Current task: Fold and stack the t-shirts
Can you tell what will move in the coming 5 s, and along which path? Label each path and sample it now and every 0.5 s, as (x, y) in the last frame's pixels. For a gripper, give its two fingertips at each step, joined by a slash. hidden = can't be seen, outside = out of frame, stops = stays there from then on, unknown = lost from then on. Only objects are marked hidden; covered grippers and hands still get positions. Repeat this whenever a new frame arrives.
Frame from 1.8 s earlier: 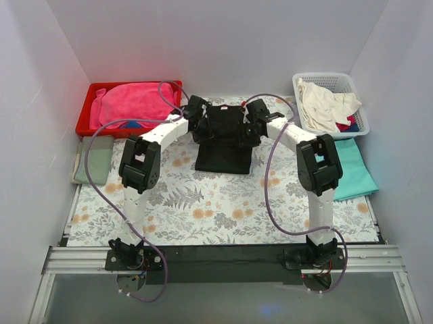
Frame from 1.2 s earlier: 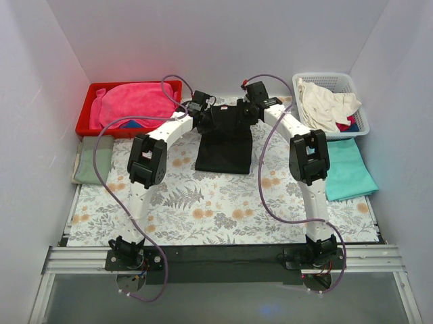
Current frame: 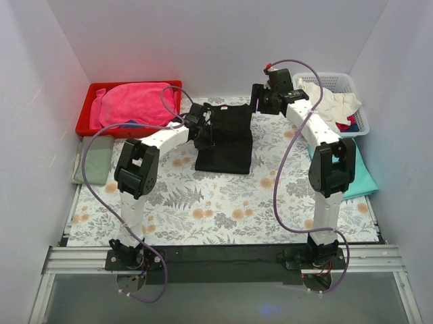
black t-shirt: (225, 140) (225, 138) (226, 137) (226, 136) (226, 136) (226, 136) (226, 136) (226, 136) (226, 136) (225, 142) (222, 155)
robot's left gripper: (217, 150)/(217, 150) (216, 146)/(217, 146) (217, 132)/(217, 131) (216, 124)/(217, 124) (208, 147)/(210, 145) (199, 149)/(201, 146) (197, 160)/(198, 157) (196, 162)/(197, 159) (199, 159)/(200, 157) (200, 164)/(200, 164) (198, 171)/(198, 171)
robot's right gripper: (249, 109)/(264, 110) (252, 123)/(266, 124) (254, 134)/(268, 135) (254, 146)/(268, 146) (245, 165)/(258, 166) (241, 161)/(252, 163) (239, 163)/(250, 165) (239, 164)/(250, 166) (237, 164)/(248, 166) (241, 171)/(241, 171) (246, 185)/(246, 185)

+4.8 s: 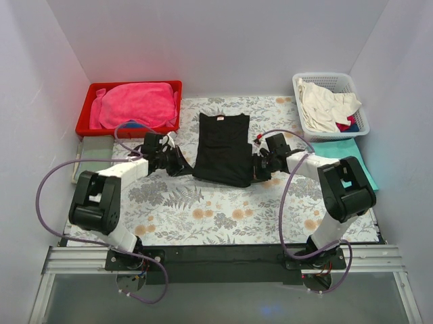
black t-shirt: (223, 151) (221, 164) (219, 173) (216, 163) (217, 161) (217, 154) (216, 149) (216, 147) (216, 147) (215, 144) (215, 143)
robot's left gripper: (197, 170)/(197, 170) (197, 183)/(197, 183) (192, 192)/(192, 192) (193, 163)/(193, 163) (193, 143)/(193, 143) (193, 145)/(193, 145) (189, 126)/(191, 121) (202, 138)/(205, 134) (207, 136)/(209, 132) (205, 132)/(206, 129) (203, 118)/(206, 113)
robot's right gripper: (245, 181)/(245, 181) (247, 193)/(247, 193) (250, 196)/(250, 196) (242, 166)/(242, 166) (237, 147)/(237, 147) (237, 143)/(237, 143) (235, 121)/(244, 122) (234, 136)/(243, 136) (227, 136)/(235, 136) (226, 129)/(235, 130) (238, 108)/(252, 110)

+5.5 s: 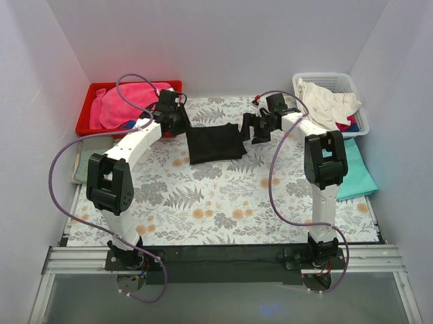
black t-shirt: (215, 143) (213, 144) (211, 143) (216, 150) (250, 163) (297, 170) (320, 164) (337, 164) (342, 166) stops
robot's left gripper: (188, 131)/(192, 126) (183, 131)/(186, 126) (179, 130)/(182, 125) (177, 132)/(180, 126) (177, 132)/(179, 126) (179, 132)/(182, 126) (180, 132)/(183, 127) (181, 134)/(184, 128) stops
robot's right gripper: (238, 141)/(252, 142) (230, 145)/(242, 146) (226, 149)/(230, 149) (233, 154)/(233, 154) (265, 174)/(265, 174) (324, 175)/(324, 175) (347, 163)/(347, 163) (369, 161)/(369, 161) (365, 172)/(372, 173) (364, 167)/(380, 170) (311, 139)/(325, 141)

